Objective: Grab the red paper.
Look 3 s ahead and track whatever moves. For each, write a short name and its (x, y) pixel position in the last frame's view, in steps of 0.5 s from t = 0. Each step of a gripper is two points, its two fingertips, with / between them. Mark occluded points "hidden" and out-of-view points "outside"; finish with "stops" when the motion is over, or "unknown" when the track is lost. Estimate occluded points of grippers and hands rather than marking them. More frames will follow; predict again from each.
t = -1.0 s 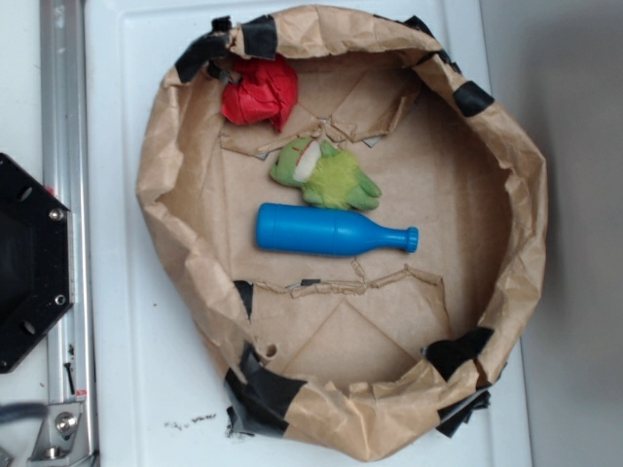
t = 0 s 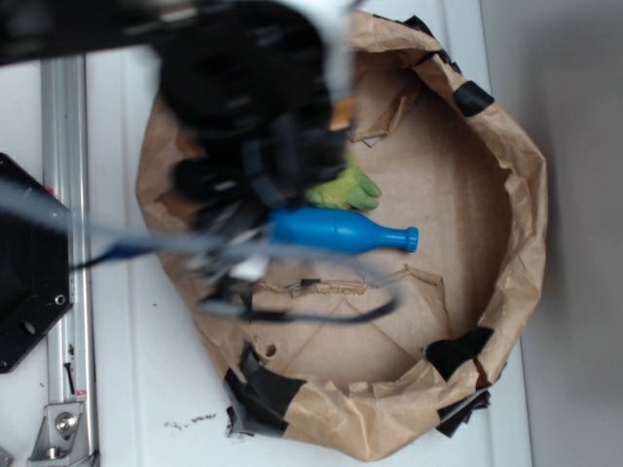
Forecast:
crumpled red paper: hidden (260, 91) (260, 91) (260, 89) (259, 90) (255, 87) (257, 112)
robot's right gripper: (277, 123)/(257, 235) (349, 105)/(320, 204) (325, 100)/(277, 175) (312, 66)/(254, 132) (313, 85)/(257, 143) (296, 49)/(263, 99) (300, 88)/(269, 139)

